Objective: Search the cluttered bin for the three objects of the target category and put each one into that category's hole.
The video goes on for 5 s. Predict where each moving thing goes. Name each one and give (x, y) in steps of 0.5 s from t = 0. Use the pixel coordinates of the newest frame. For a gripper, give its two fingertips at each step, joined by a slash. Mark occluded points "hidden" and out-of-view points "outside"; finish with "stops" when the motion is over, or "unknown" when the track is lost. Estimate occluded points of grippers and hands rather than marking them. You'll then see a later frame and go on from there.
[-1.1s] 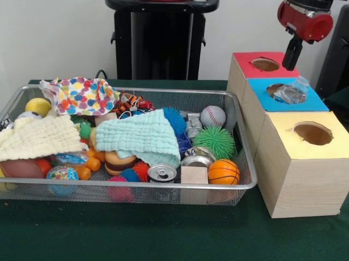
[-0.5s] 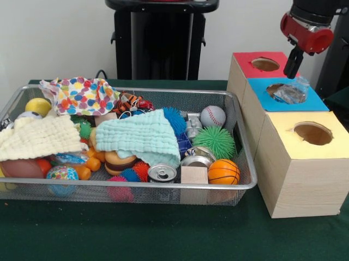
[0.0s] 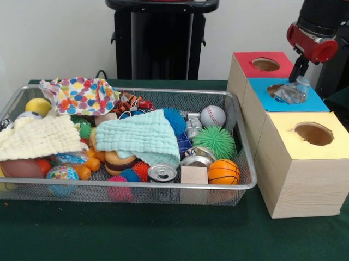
crushed clear plastic bottle: (292, 91) (290, 91) (287, 92) (286, 96) hidden hidden hidden hidden hidden hidden hidden
gripper: (291, 81)/(291, 81) (290, 81)/(290, 81) (282, 77)/(282, 77) (281, 60)/(281, 60) (289, 36)/(289, 36) (215, 18)/(215, 18) (87, 21)/(87, 21) (37, 52)/(37, 52) (99, 94)/(98, 93) (126, 102)/(113, 90) (86, 85)/(76, 71)

